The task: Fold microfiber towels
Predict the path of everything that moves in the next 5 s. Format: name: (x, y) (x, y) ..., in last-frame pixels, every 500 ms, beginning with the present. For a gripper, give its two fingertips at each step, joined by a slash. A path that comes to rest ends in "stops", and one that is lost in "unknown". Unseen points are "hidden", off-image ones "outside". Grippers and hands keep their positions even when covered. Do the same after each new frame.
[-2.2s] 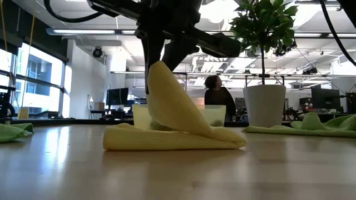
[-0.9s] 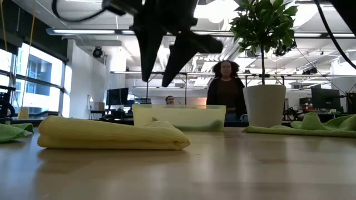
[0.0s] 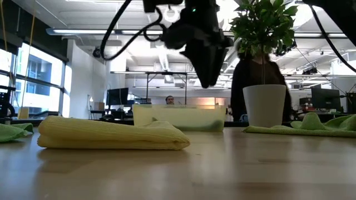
yellow microfiber towel: (113, 135) (113, 135) (113, 135) (113, 135) (113, 135) (113, 135) (113, 135) (122, 133) (150, 115) (178, 97) (178, 106)
robot's left gripper: outside outside outside (100, 9)/outside (121, 78)/(116, 70) (130, 131)/(127, 128) (136, 142)/(129, 143) (135, 140)/(135, 140) (172, 99)/(172, 99) (178, 90)/(178, 90) (184, 103)/(183, 103)
robot's right gripper: (208, 87)/(214, 85) (225, 71)/(232, 76) (183, 85)/(189, 95) (197, 84)/(203, 94) (222, 86)/(227, 96) (257, 97)/(261, 104) (265, 98)/(268, 103) (273, 103)/(277, 107) (282, 82)/(287, 85) (273, 61)/(279, 65) (271, 61)/(278, 65)

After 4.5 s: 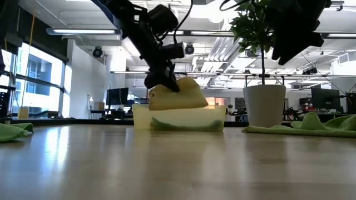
yellow microfiber towel: (178, 97) (178, 106) (179, 110) (180, 113) (181, 119) stops
green microfiber towel: (317, 127) (317, 127) (317, 127) (317, 127) (317, 127) (317, 127) (317, 127) (312, 124) (287, 111) (272, 98) (257, 84)
robot's left gripper: (178, 90)/(178, 90) (184, 103)/(183, 103) (185, 103)/(185, 103) (184, 102)/(182, 105) (186, 86)/(185, 91) (191, 48)/(192, 42) (193, 5)/outside outside (182, 0)/outside outside outside
robot's right gripper: (273, 61)/(279, 65) (271, 61)/(278, 65) (270, 61)/(278, 65) (271, 61)/(278, 65) (293, 71)/(304, 73) (303, 101)/(314, 102) (301, 121)/(310, 122) (303, 120)/(303, 120) (258, 70)/(258, 70) (241, 5)/(241, 5) outside

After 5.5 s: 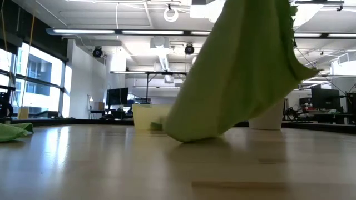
green microfiber towel: (242, 71) (255, 61) (260, 83) (265, 106) (270, 128) (270, 128) (272, 128) (274, 128) (271, 114) (265, 99) (267, 89)
robot's left gripper: outside outside outside outside outside (184, 4)/outside (179, 4)/outside (174, 8)/outside outside outside outside
robot's right gripper: outside outside (247, 45)/(247, 45) (268, 40)/(272, 49) (293, 35)/(300, 45) (289, 80)/(304, 88) (305, 111)/(322, 114) (349, 112)/(350, 112) outside outside outside

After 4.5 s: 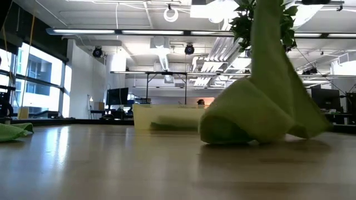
green microfiber towel: (265, 99) (267, 89) (269, 79) (312, 89) (331, 89) (327, 89) (311, 89) (309, 89) (285, 89) (301, 89) (313, 88)

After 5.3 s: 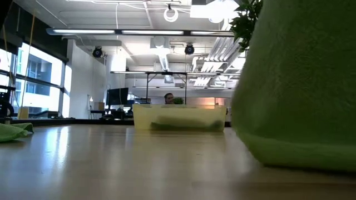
green microfiber towel: (305, 88) (305, 89) (307, 94) (308, 97) (306, 97) (300, 94) (275, 94) (273, 107) (270, 119) (275, 132) (279, 138)
robot's left gripper: outside outside outside outside outside outside outside outside (186, 30)/(187, 24) (173, 27)/(180, 15) (192, 28)/(206, 12)
robot's right gripper: outside outside outside outside outside outside outside outside (269, 36)/(269, 36) (246, 80)/(246, 80) (278, 68)/(268, 72)

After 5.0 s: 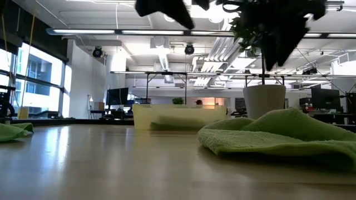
green microfiber towel: (279, 138) (279, 138) (271, 140) (246, 138) (217, 136) (211, 136) (210, 136) (213, 136) (220, 137) (227, 137) (234, 129)
robot's left gripper: (192, 28)/(206, 12) (250, 86)/(270, 76) (214, 142)/(228, 146) (162, 132)/(159, 143) (146, 119)/(138, 129) (149, 107)/(141, 110) (129, 38)/(120, 22) outside outside outside (130, 5)/outside
robot's right gripper: (278, 68)/(268, 72) (306, 71)/(291, 79) (309, 109)/(295, 113) (279, 128)/(274, 130) (297, 126)/(298, 137) (307, 94)/(295, 101) (312, 143)/(299, 141) (308, 135)/(294, 132) (304, 154)/(290, 149) (315, 151)/(314, 151) (300, 73)/(300, 73)

